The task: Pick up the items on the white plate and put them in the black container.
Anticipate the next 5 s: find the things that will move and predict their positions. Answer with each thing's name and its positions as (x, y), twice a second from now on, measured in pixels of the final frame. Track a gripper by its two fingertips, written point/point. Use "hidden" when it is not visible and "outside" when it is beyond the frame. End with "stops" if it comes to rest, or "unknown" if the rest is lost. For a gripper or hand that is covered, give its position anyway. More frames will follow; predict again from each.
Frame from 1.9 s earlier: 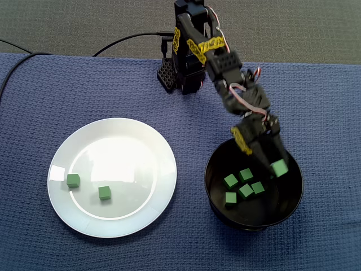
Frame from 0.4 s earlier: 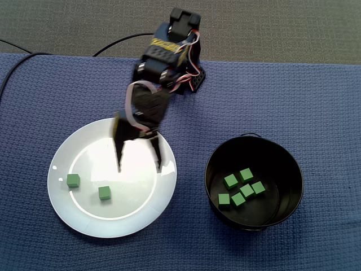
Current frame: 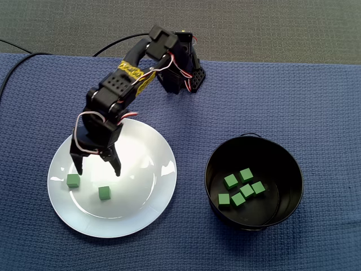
green cube: (104, 193) (104, 193) (104, 193) (104, 193) (95, 195) (82, 183) (121, 146) (245, 155) (274, 191) (260, 211) (261, 214)
gripper: (79, 177)/(105, 184) (78, 186)/(104, 194) (83, 193)/(108, 200) (84, 196)/(107, 203) (84, 198)/(88, 199) (84, 200)/(85, 201) (86, 146)/(88, 146) (276, 153)/(279, 152) (257, 192)/(259, 192) (245, 193)/(260, 191) (192, 136)/(227, 134)

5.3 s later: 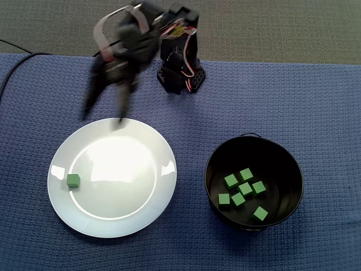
green cube: (73, 181) (73, 181) (73, 181) (73, 181) (73, 181) hidden hidden hidden (169, 138) (234, 140) (247, 156)
gripper: (86, 116)/(104, 124) (47, 143)/(41, 162) (63, 152)/(58, 174) (72, 158)/(69, 180) (70, 163)/(67, 184) (68, 164)/(68, 173) (69, 164)/(69, 166) (55, 150)/(55, 152) (131, 142)/(133, 143) (231, 143)/(234, 143) (246, 163)/(248, 162)

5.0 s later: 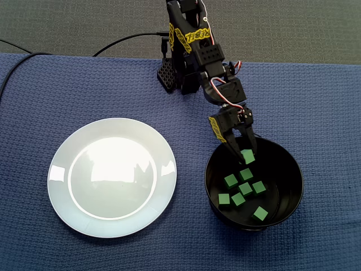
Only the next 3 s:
green cube: (247, 156) (241, 168) (237, 170) (233, 171) stops
gripper: (246, 163)/(248, 162) (239, 173)/(243, 171) (239, 159)/(261, 151) (198, 109)/(200, 109) (184, 128)/(184, 128) (183, 120)/(183, 120) (182, 119)/(188, 119)

